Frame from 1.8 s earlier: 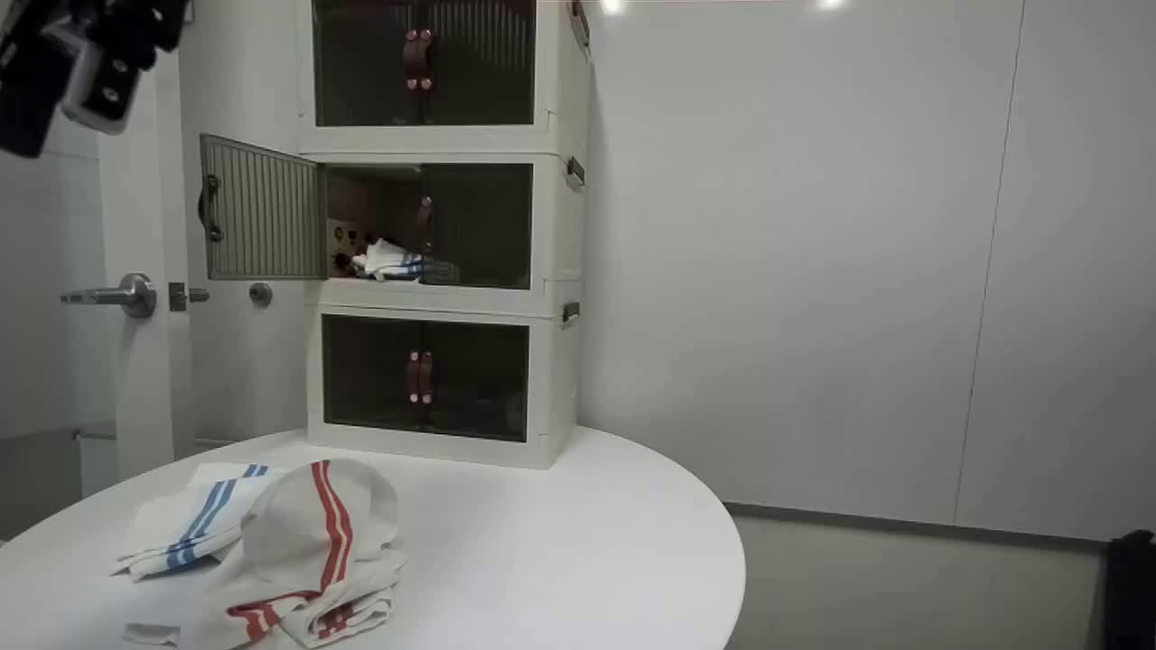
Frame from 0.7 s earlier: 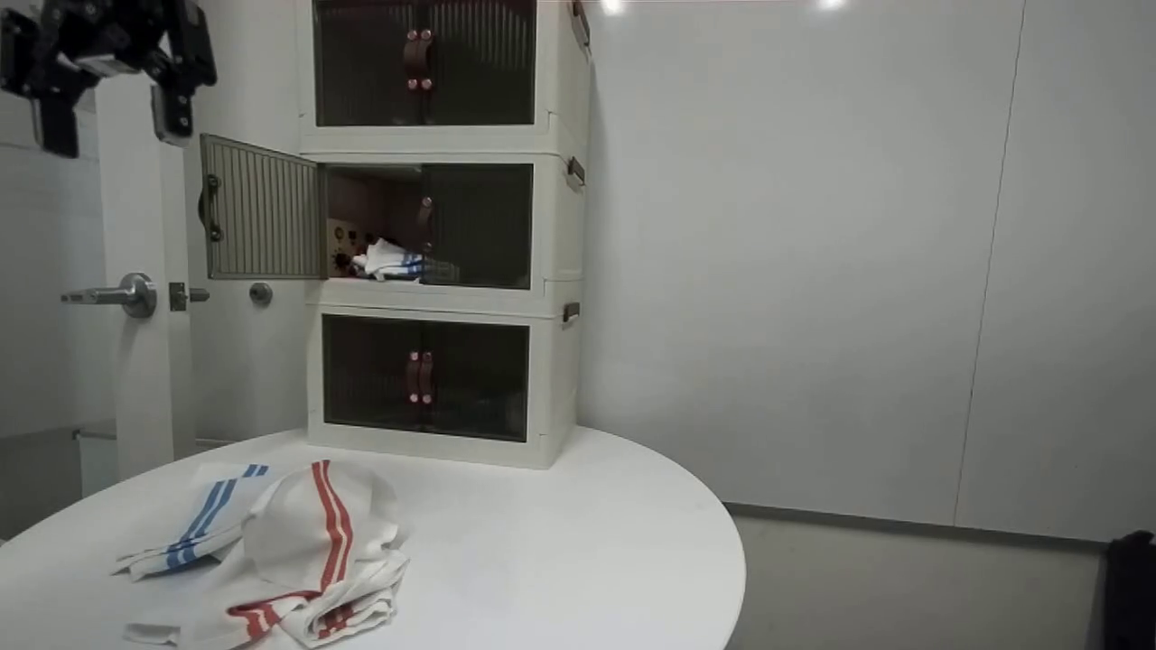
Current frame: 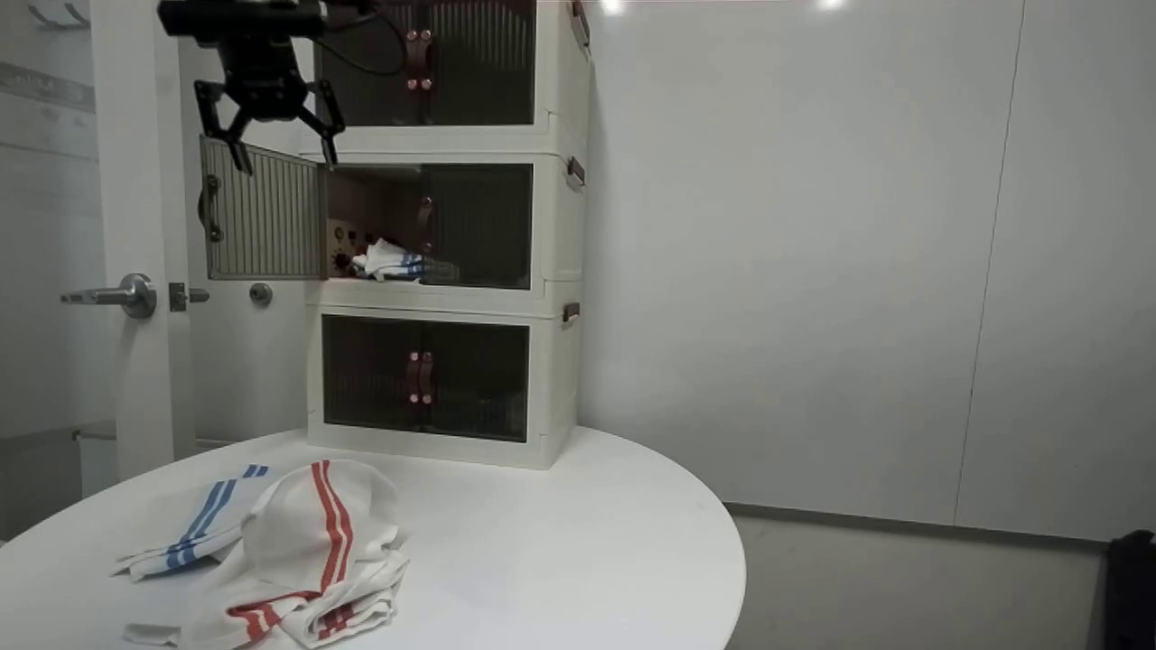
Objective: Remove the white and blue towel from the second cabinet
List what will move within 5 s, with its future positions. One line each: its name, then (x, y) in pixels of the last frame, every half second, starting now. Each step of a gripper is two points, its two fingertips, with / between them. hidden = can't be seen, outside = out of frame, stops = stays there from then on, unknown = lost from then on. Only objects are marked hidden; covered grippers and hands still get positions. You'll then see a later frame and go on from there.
gripper: (328, 169)/(253, 175) (351, 194)/(291, 203) (358, 195)/(305, 208) (363, 203)/(308, 216) (365, 211)/(312, 226) (367, 231)/(318, 250) (387, 232)/(342, 254) (387, 241)/(343, 262) (383, 251)/(351, 267) (375, 262)/(366, 267) (373, 259)/(369, 261)

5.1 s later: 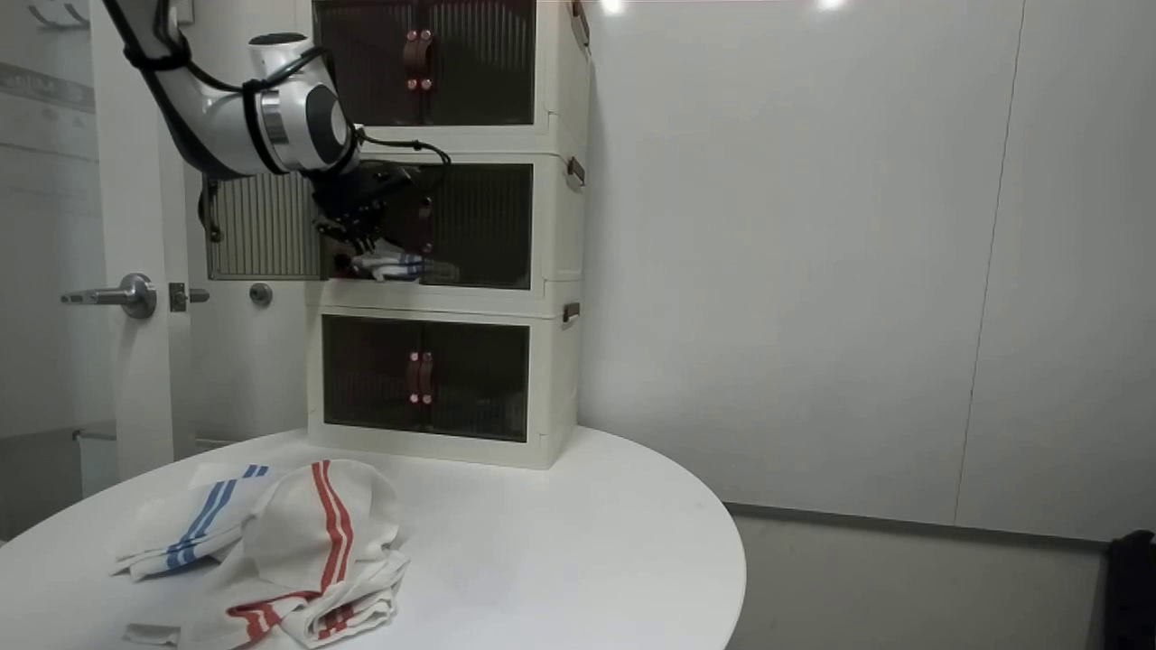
white towel with blue stripes: (399, 262) (399, 262) (399, 262) (399, 262) (399, 262) (396, 262) (392, 255) (376, 243) (335, 246) (277, 270) (225, 336)
gripper: (370, 250)/(365, 252) (359, 221)/(354, 223) (376, 217)/(351, 228) (413, 239)/(373, 264) (406, 258)/(368, 282) (405, 268)/(389, 279) (387, 259)/(380, 263) (375, 225)/(367, 229) (322, 219)/(312, 221) (283, 244)/(271, 245) (228, 300)/(214, 300)

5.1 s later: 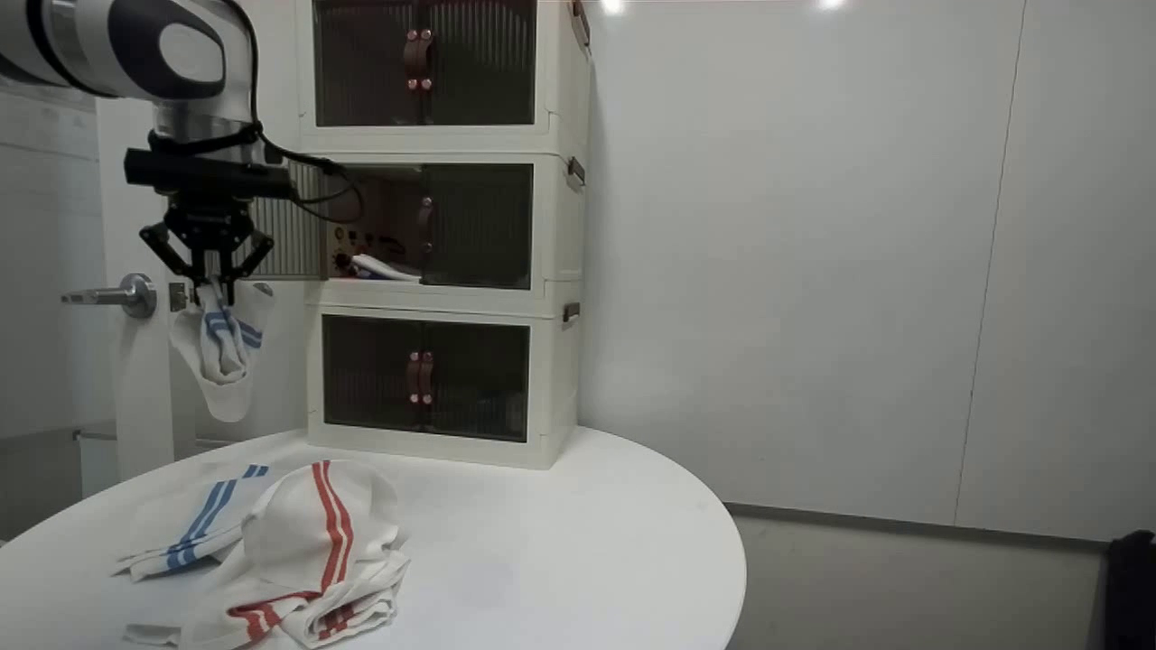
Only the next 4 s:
white towel with blue stripes: (219, 345) (274, 380) (305, 409) (277, 428) (224, 460) (191, 492) stops
gripper: (225, 309)/(210, 309) (261, 350)/(247, 352) (328, 365)/(315, 371) (256, 403)/(243, 408) (187, 424)/(164, 428) (193, 416)/(120, 423) (235, 360)/(149, 362) (250, 272)/(155, 270) (240, 143)/(132, 142)

